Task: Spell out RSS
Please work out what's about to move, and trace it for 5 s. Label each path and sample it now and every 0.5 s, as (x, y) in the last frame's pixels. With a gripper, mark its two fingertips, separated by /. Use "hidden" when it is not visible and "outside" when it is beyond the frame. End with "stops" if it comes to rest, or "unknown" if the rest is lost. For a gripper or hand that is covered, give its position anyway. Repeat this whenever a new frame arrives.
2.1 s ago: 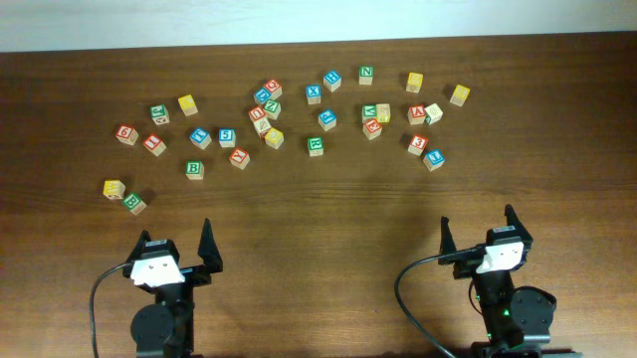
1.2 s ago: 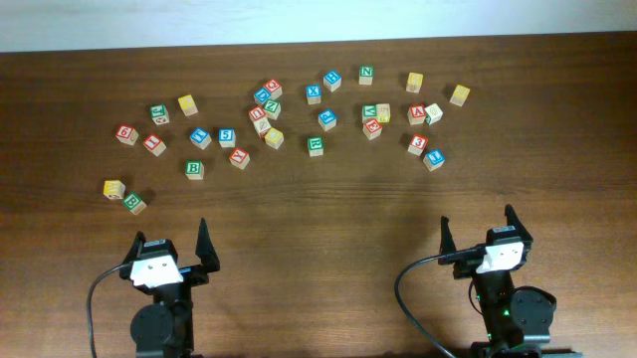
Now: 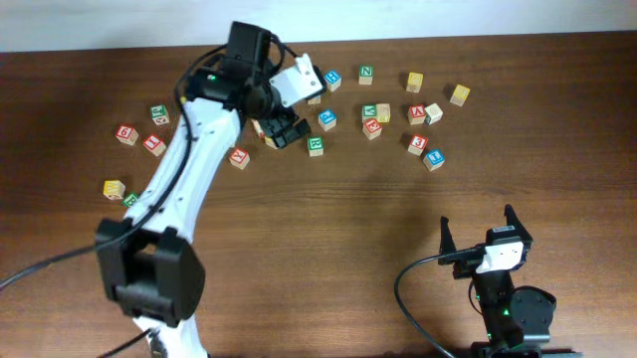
green R block: (316, 146) hidden hidden hidden hidden hidden (293, 152) hidden hidden hidden hidden
robot's left gripper: (282, 87)/(305, 129) (311, 74)/(328, 119) (308, 111)/(318, 150) (319, 137)/(323, 156) (317, 144)/(319, 152) (307, 133)/(312, 138) (293, 137)/(301, 139) (275, 177)/(282, 176) (270, 180)/(277, 180) (267, 182)/(281, 181) (253, 105)/(303, 107)

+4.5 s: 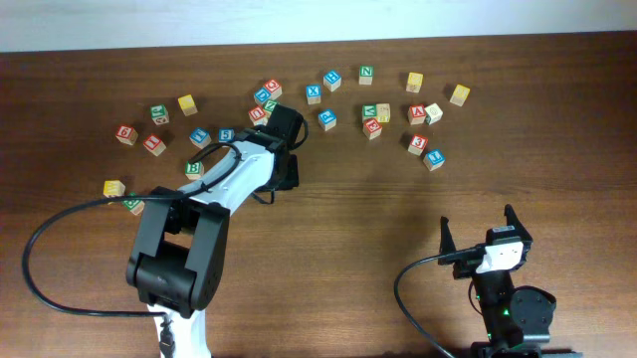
robot's left gripper: (267, 182)/(281, 181) (253, 105)/(303, 107) (243, 113)/(296, 122) (220, 137)/(276, 150) (211, 144)/(268, 157) stops
robot's right gripper: (445, 218)/(498, 210) (445, 218)/(498, 210) (445, 219)/(498, 210) (445, 216)/(489, 214) (424, 227)/(458, 217) (411, 239)/(436, 227) (434, 191)/(480, 194) (401, 95)/(448, 95) (388, 58)/(429, 62) (399, 70)/(432, 77) (398, 78)/(424, 83)

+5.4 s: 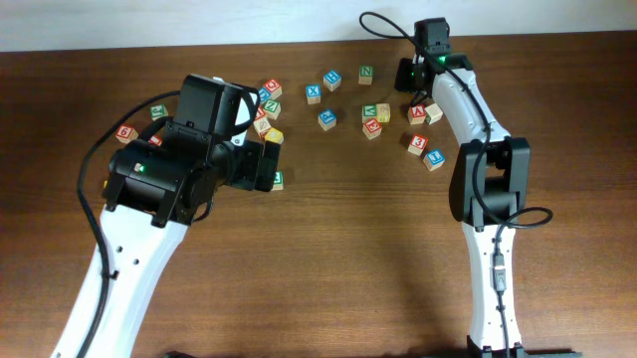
robot's left gripper: (211, 145)/(269, 158) (211, 145)/(269, 158) (211, 145)/(269, 159) (211, 145)/(269, 158) (211, 145)/(269, 158) (211, 145)/(269, 158) (156, 191)/(219, 206) (145, 211)/(210, 225) stops
robot's right gripper: (404, 78)/(418, 81) (408, 77)/(415, 79) (387, 50)/(391, 49) (339, 73)/(343, 71) (352, 155)/(354, 153) (366, 145)/(368, 144) (356, 155)/(358, 154) (300, 175)/(300, 172) (292, 172)/(292, 169) (299, 178)/(299, 176) (294, 186)/(294, 171)

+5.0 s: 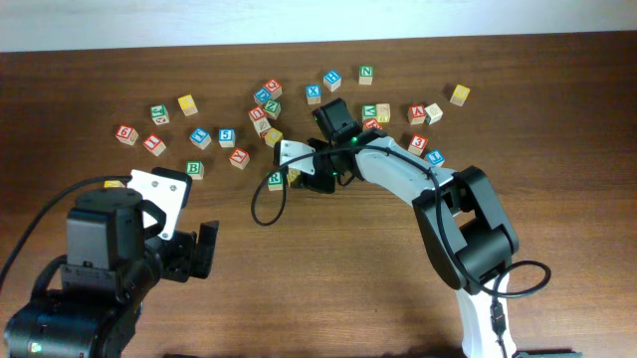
robot's right gripper: (294, 186)/(294, 171) (295, 186)/(296, 170) (295, 185)/(295, 174) (293, 187)/(294, 176) (293, 186)/(294, 177) (293, 188)/(294, 177) (291, 201)/(297, 162) (466, 75)/(513, 70) (434, 61)/(473, 74) (443, 80)/(470, 92) (450, 88)/(467, 96)

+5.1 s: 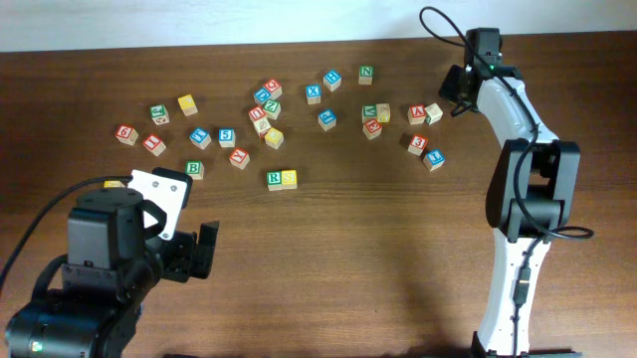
yellow S block: hidden hidden (446, 95) (402, 87) hidden hidden hidden hidden hidden hidden hidden
robot's right gripper: (450, 88)/(466, 96) (454, 92)/(463, 96) (458, 83)/(463, 84) (360, 104)/(361, 104) (368, 157)/(368, 157) (318, 174)/(319, 174) (314, 173)/(314, 173) (309, 172)/(309, 172) (306, 175)/(310, 174) (302, 176)/(315, 173) (299, 167)/(312, 165)

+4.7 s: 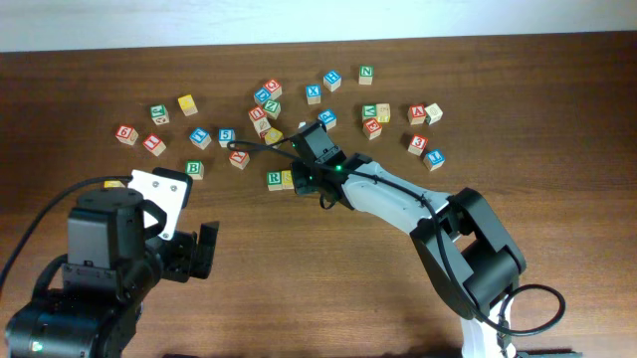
robot's right gripper: (300, 173)/(313, 170) (315, 147)/(315, 147) (323, 159)/(323, 159) (316, 169)/(316, 169) (323, 175)/(324, 175) (376, 235)/(376, 235) (377, 275)/(425, 261) (463, 232)/(499, 253) (469, 230)/(488, 260) (454, 231)/(496, 247) (436, 229)/(487, 227)

